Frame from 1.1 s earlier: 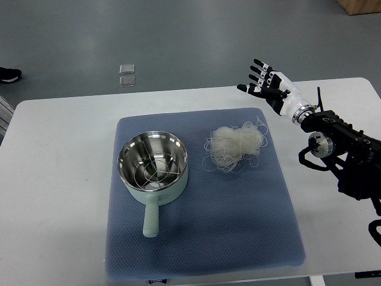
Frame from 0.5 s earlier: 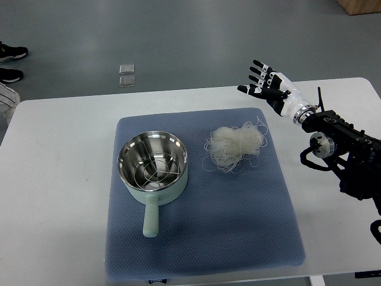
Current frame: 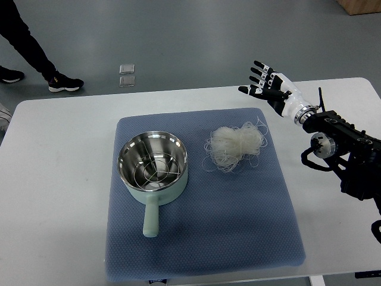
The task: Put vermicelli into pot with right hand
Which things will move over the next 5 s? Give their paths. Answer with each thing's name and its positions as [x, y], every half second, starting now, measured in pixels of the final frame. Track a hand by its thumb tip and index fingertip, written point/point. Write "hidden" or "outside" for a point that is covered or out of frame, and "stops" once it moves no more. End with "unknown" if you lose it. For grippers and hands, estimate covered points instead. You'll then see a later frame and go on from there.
white vermicelli bundle: [235, 145] [235, 145] [235, 145] [235, 146] [237, 147] [231, 114] [163, 96] [141, 135] [145, 155] stops
black and white robot hand: [239, 89]/[255, 62] [233, 99]/[239, 63] [232, 127]/[209, 86] [237, 160]/[203, 132] [245, 158]/[218, 134] [235, 118]/[215, 97] [169, 99]/[140, 73] [148, 137]/[118, 117] [159, 153]/[132, 144] [165, 133]/[140, 119] [190, 89]/[177, 65]

